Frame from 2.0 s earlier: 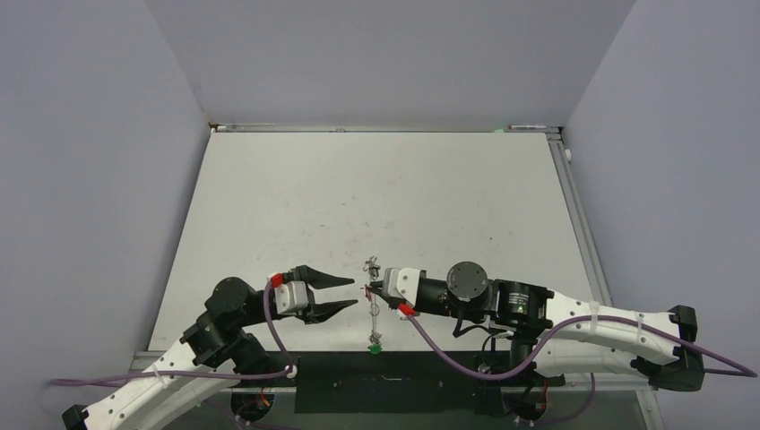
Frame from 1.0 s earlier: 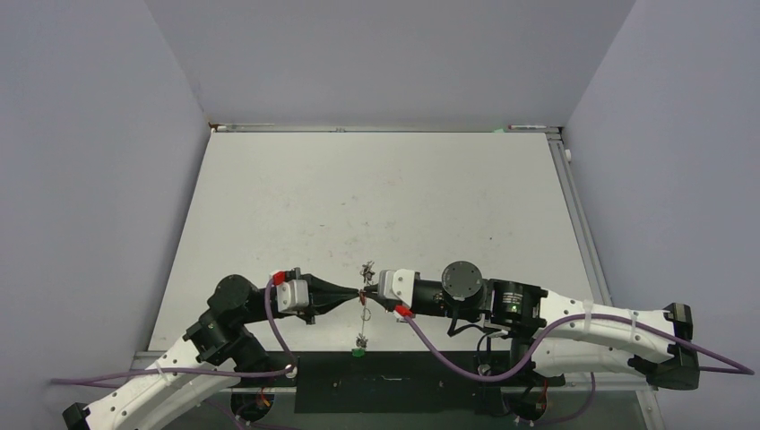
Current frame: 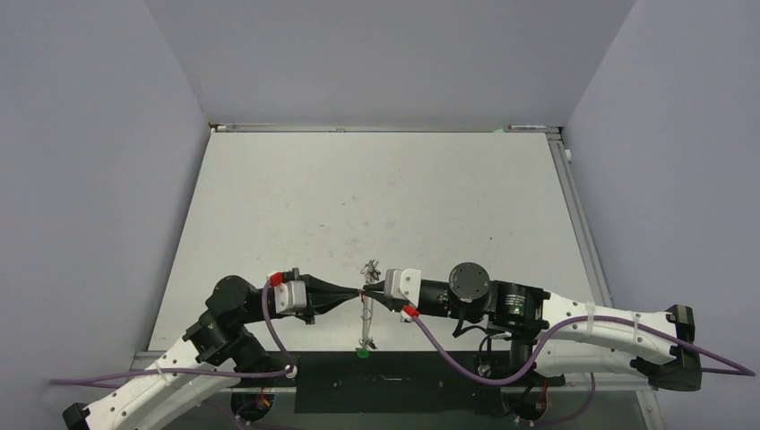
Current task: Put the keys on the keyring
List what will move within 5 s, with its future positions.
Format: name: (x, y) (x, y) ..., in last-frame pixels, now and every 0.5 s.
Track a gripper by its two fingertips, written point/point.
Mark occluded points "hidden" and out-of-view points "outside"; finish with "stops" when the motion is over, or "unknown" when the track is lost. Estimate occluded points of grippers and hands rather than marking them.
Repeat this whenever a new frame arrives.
robot's right gripper: (362, 291)/(363, 286) (363, 293)/(364, 288) (358, 295)/(359, 290) (355, 298)/(355, 293) (354, 299)/(355, 291) (365, 297)/(373, 257) (365, 295)/(366, 265) (361, 292)/(361, 272) (359, 293)/(358, 278) (359, 292)/(359, 279) (359, 289)/(359, 285)

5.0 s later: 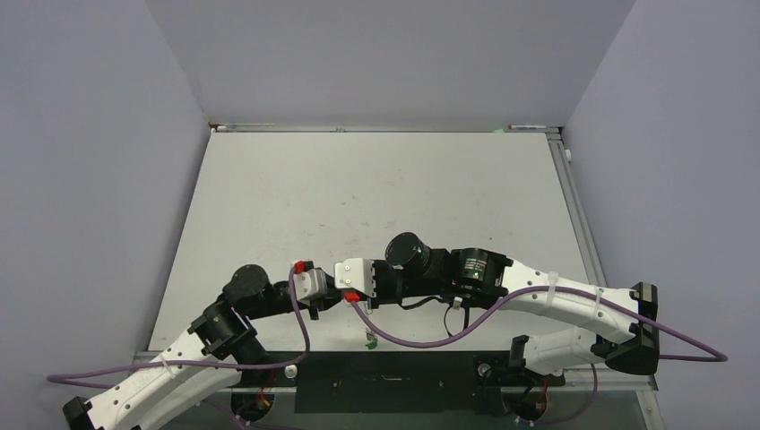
robot's right gripper: (359, 289)/(359, 284) (363, 295)/(362, 291) (370, 289)/(370, 284) (360, 285)/(361, 280) (359, 287)/(359, 282) (362, 285)/(362, 280) (360, 284)/(361, 279) (354, 287)/(355, 282) (353, 289)/(354, 284) (355, 288)/(357, 264) (358, 295)/(357, 277)

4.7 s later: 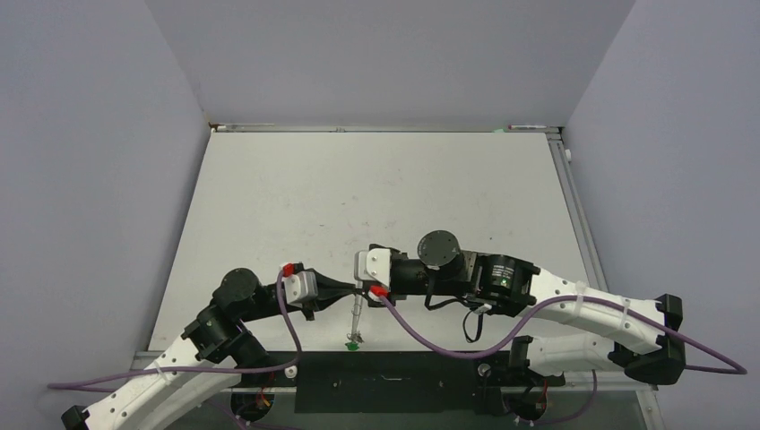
robot's right gripper: (354, 289)/(354, 266) (358, 294)/(357, 278) (354, 290)/(354, 282) (355, 290)/(355, 286) (363, 288)/(364, 283) (358, 287)/(358, 282) (357, 290)/(357, 285) (356, 291)/(356, 286) (355, 289)/(356, 284) (356, 285)/(357, 280) (359, 279)/(361, 275)

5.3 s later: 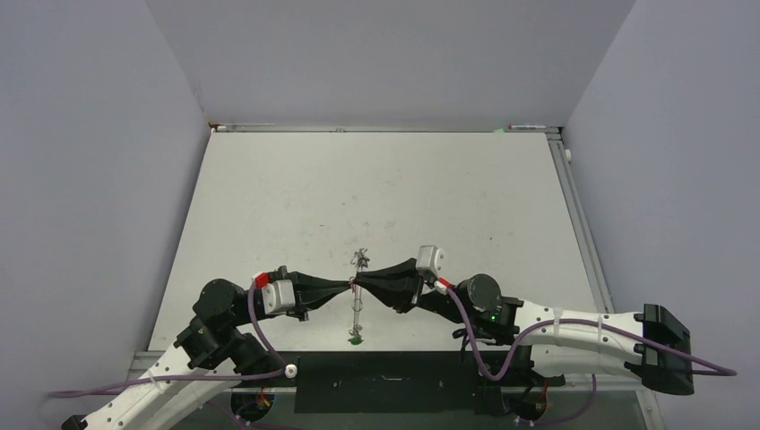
large metal keyring with tagged keys: (359, 295) (360, 298) (361, 298) (374, 276) (366, 273) (359, 268) (356, 260) stops
robot's left gripper: (350, 282)/(351, 285) (350, 281)/(351, 284) (349, 278)/(350, 282) (329, 249)/(343, 278) (324, 244)/(340, 271) (318, 240)/(336, 265) (314, 237)/(333, 261) (302, 227)/(334, 259) (289, 224)/(325, 248) stops
robot's right gripper: (355, 277)/(356, 273) (357, 274)/(359, 270) (357, 272)/(359, 268) (369, 260)/(371, 256) (380, 244)/(383, 241) (354, 233)/(357, 231) (346, 234)/(348, 232) (347, 237)/(370, 225) (416, 208)/(448, 204) (456, 213)/(490, 217) (460, 216)/(494, 220)

